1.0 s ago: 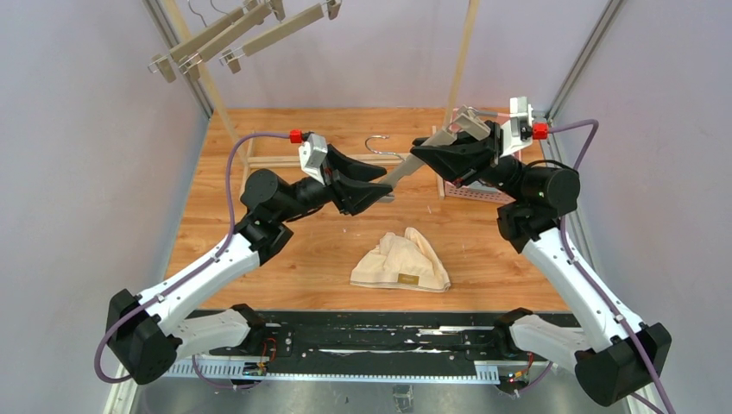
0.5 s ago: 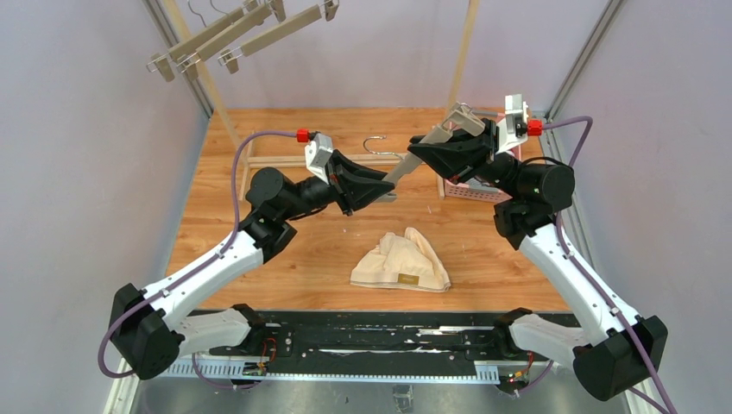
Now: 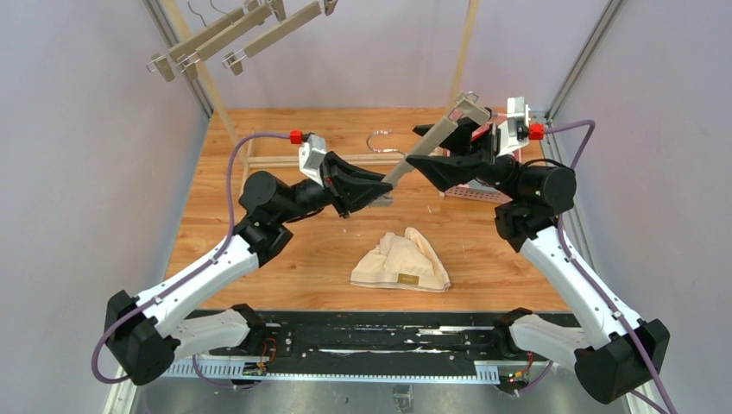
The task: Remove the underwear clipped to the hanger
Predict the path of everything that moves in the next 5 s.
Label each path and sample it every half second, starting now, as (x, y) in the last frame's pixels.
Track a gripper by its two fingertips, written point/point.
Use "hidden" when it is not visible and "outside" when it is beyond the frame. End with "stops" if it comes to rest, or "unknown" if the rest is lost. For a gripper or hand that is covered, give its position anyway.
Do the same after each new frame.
beige wooden clip hanger: (423, 149) (409, 145) (400, 141) (366, 120) (352, 96) (344, 72) (332, 46) (325, 25) (323, 23) stops
cream underwear: (401, 263) (401, 263) (401, 263) (401, 263) (404, 262) (408, 261) (437, 204) (475, 157) stops
robot's left gripper: (390, 180)/(391, 184) (372, 177)/(373, 179) (373, 175)/(374, 177) (343, 134)/(346, 135) (338, 130)/(340, 131) (340, 86)/(343, 87) (326, 70)/(328, 70) (316, 42)/(319, 42) (312, 43)/(315, 43) (313, 46)/(316, 46) (301, 43)/(315, 43)
robot's right gripper: (409, 155)/(414, 127) (402, 163)/(411, 136) (400, 165)/(409, 139) (385, 216)/(403, 194) (400, 266)/(419, 248) (407, 268)/(408, 267) (462, 166)/(464, 165) (503, 147)/(505, 147) (500, 142)/(502, 142) (500, 145)/(501, 145) (490, 143)/(501, 143)

